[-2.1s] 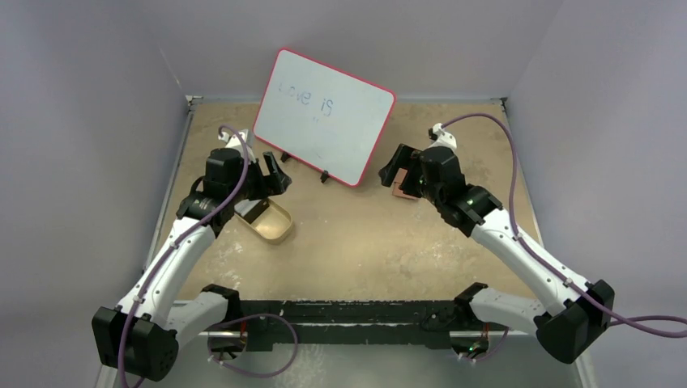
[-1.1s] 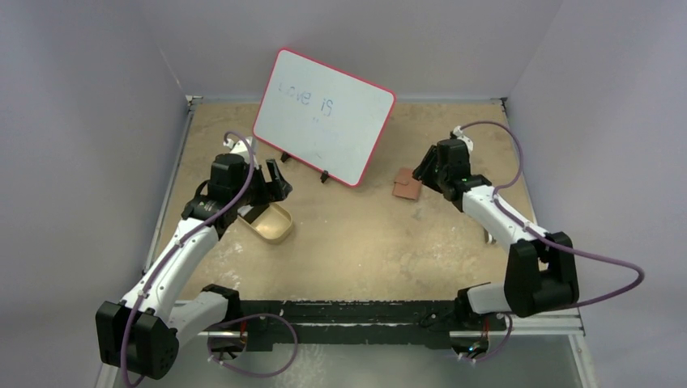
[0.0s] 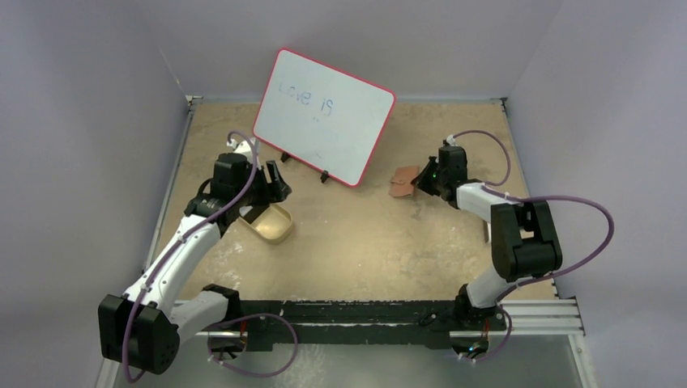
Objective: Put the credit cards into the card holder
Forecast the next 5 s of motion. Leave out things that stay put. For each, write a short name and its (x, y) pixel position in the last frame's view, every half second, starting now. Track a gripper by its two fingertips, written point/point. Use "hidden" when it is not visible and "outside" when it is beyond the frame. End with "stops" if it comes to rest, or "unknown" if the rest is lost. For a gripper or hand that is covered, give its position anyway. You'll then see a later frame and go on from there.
brown card holder: (404, 181) (378, 190) (366, 192) (355, 194) (346, 196) (347, 199) (349, 218) (352, 231) (357, 233) (360, 236) (361, 237)
robot's left gripper: (270, 192)/(290, 189) (297, 186)/(308, 185) (330, 193)/(344, 193) (333, 196)/(348, 197) (340, 195)/(343, 196) (333, 194)/(334, 194) (335, 204)/(335, 204) (346, 210)/(347, 210) (345, 211)/(345, 211) (330, 218)/(330, 218) (332, 220)/(333, 220)
robot's right gripper: (414, 182)/(414, 182) (390, 189)/(390, 189) (364, 192)/(364, 192) (355, 193)/(355, 193) (352, 195)/(352, 195) (352, 195)/(352, 195) (362, 217)/(367, 218) (361, 222)/(377, 226) (362, 231)/(373, 234) (376, 238)/(380, 239) (377, 226)/(388, 229)

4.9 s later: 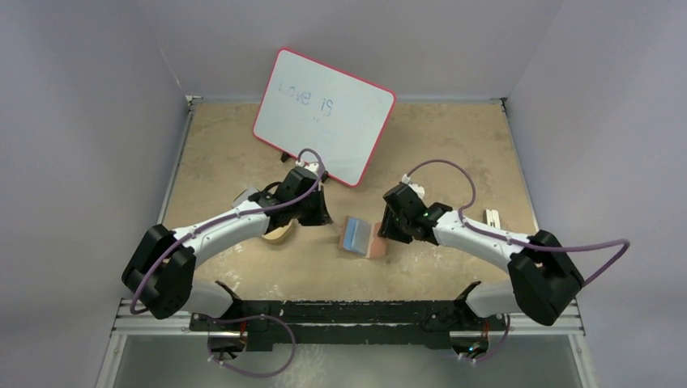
brown card holder: (362, 238) (357, 236) (359, 237) (361, 236) (361, 236) (363, 235) (368, 237) (377, 243) (377, 244) stops
robot's left gripper: (330, 220)/(331, 220) (337, 218)/(337, 217) (337, 216)/(338, 216) (335, 217)/(336, 217) (334, 217)/(334, 217) (333, 218)/(334, 218) (332, 218)/(333, 218) (332, 218)/(334, 218) (345, 221)/(349, 221) (346, 226)/(351, 225) (356, 231)/(356, 230)
robot's right gripper: (380, 233)/(390, 236) (353, 221)/(363, 223) (345, 229)/(361, 233) (349, 232)/(364, 235) (352, 227)/(368, 231) (354, 228)/(370, 232) (358, 230)/(373, 233) (374, 237)/(384, 239) (375, 238)/(380, 240) (371, 240)/(375, 242) (368, 236)/(371, 238)

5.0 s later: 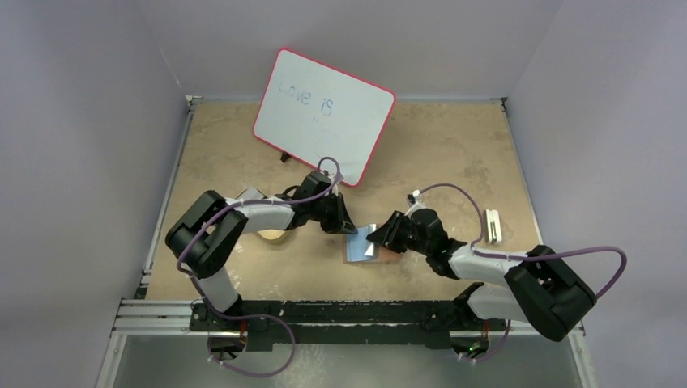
robot's left gripper: (356, 231)/(357, 231) (368, 228)/(368, 228) (379, 224)/(379, 223) (387, 226)/(388, 225) (385, 221)/(387, 221) (352, 195)/(358, 193) (281, 190)/(295, 195) (252, 196)/(271, 205) (244, 197)/(265, 208) (242, 196)/(261, 206) (244, 193)/(256, 199)
robot's right gripper: (368, 236)/(371, 238) (365, 236)/(373, 239) (370, 223)/(386, 228) (374, 221)/(383, 224) (368, 235)/(381, 237) (367, 240)/(383, 240) (367, 241)/(383, 241) stops

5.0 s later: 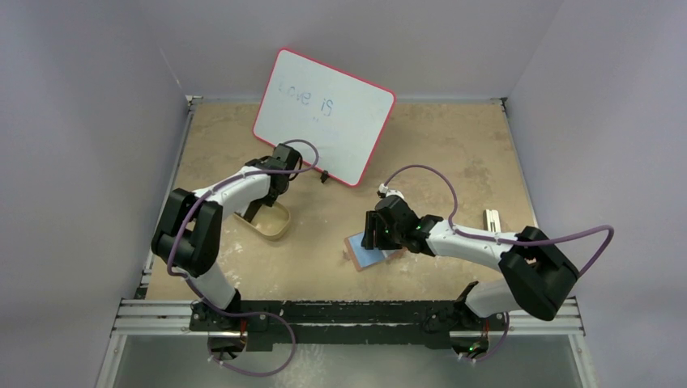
black credit card: (253, 209) (253, 208) (252, 207) (252, 208) (252, 207) (249, 205) (246, 202) (257, 202) (319, 212) (352, 225) (356, 234)
beige oval tray with cards: (261, 213) (260, 212) (260, 211) (260, 212) (259, 211) (257, 209) (253, 206) stops
robot's left gripper: (244, 193)/(256, 199) (246, 192)/(253, 196) (253, 185)/(256, 187) (240, 193)/(256, 201) (242, 193)/(253, 199) (244, 189)/(251, 194) (247, 190)/(249, 191) (255, 187)/(255, 187) (315, 182)/(315, 182) (346, 220)/(347, 219) (354, 230)/(354, 229)

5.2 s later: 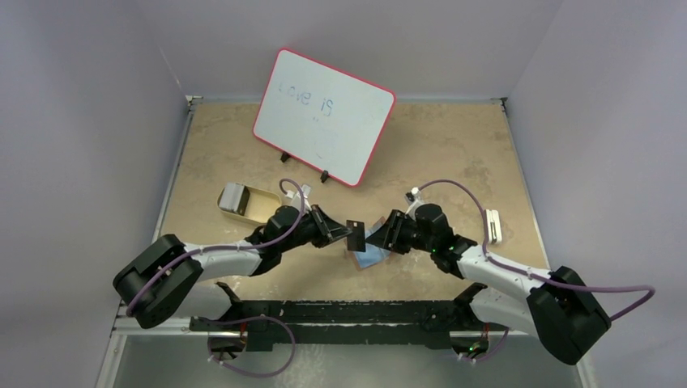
black credit card: (355, 236) (354, 237) (356, 238) (359, 239) (360, 238) (362, 233) (366, 230) (372, 228) (374, 223) (381, 237) (381, 239)
robot's left gripper: (351, 230)/(351, 230) (348, 235)/(348, 235) (352, 231)/(353, 230) (355, 233)/(355, 232) (355, 235)/(356, 234) (342, 228)/(350, 223) (336, 255)/(350, 252) (345, 245)/(345, 245) (351, 237)/(352, 237) (348, 235)/(349, 235) (336, 235)/(337, 235)
robot's right gripper: (366, 240)/(374, 243) (365, 243)/(372, 247) (363, 240)/(368, 243) (362, 237)/(365, 240) (364, 239)/(364, 239) (364, 231)/(364, 231) (371, 229)/(371, 229) (378, 230)/(378, 230) (371, 225)/(371, 225) (384, 235)/(384, 235) (388, 237)/(388, 237)

